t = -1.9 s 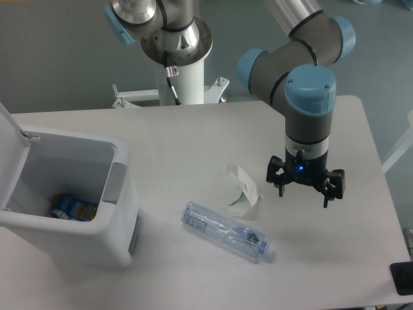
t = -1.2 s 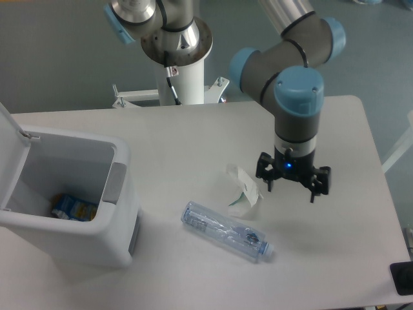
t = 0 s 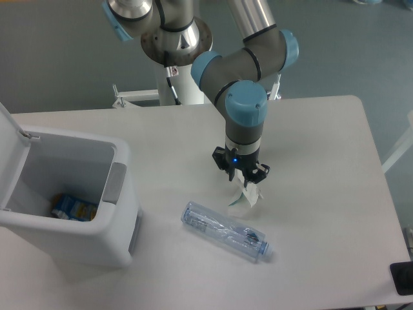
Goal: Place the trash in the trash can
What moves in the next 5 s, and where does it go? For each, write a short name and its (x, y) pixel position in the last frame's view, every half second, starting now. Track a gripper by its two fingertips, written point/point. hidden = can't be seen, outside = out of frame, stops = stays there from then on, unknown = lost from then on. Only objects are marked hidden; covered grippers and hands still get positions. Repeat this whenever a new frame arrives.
crumpled white wrapper: (244, 191) (242, 196) (243, 205) (217, 205) (172, 204) (126, 206) (85, 207) stops
gripper: (244, 184)/(235, 180) (246, 184)/(242, 182) (260, 184)/(255, 183) (236, 189)/(230, 187) (178, 163)/(170, 160) (87, 142)/(86, 142) (96, 153)/(49, 122) (166, 171)/(119, 150) (263, 189)/(221, 185) (293, 203)/(262, 216) (283, 226)/(255, 246)

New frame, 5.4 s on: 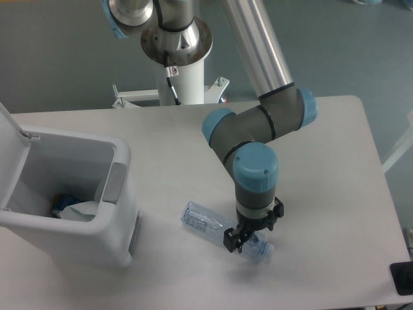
clear plastic bottle: (226, 231) (227, 230) (228, 228) (234, 227) (245, 239) (235, 246) (209, 248) (148, 220) (74, 205) (61, 199) (79, 184)
gripper: (268, 228)/(239, 248) (264, 227)/(239, 248) (265, 230)/(241, 250) (264, 239)/(248, 256) (270, 245)/(253, 261) (291, 266)/(272, 284) (262, 257)/(237, 270) (189, 222)/(154, 225) (114, 210)/(74, 207) (82, 209)/(41, 202) (106, 203)/(46, 192)

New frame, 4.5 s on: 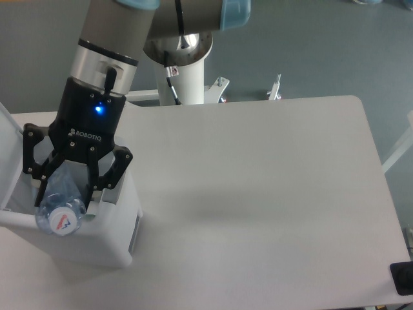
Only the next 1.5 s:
clear plastic bottle: (61, 199) (79, 184) (69, 183) (59, 183)
gripper: (82, 209)/(41, 202) (106, 203)/(46, 192) (220, 201)/(164, 196) (299, 195)/(250, 194)

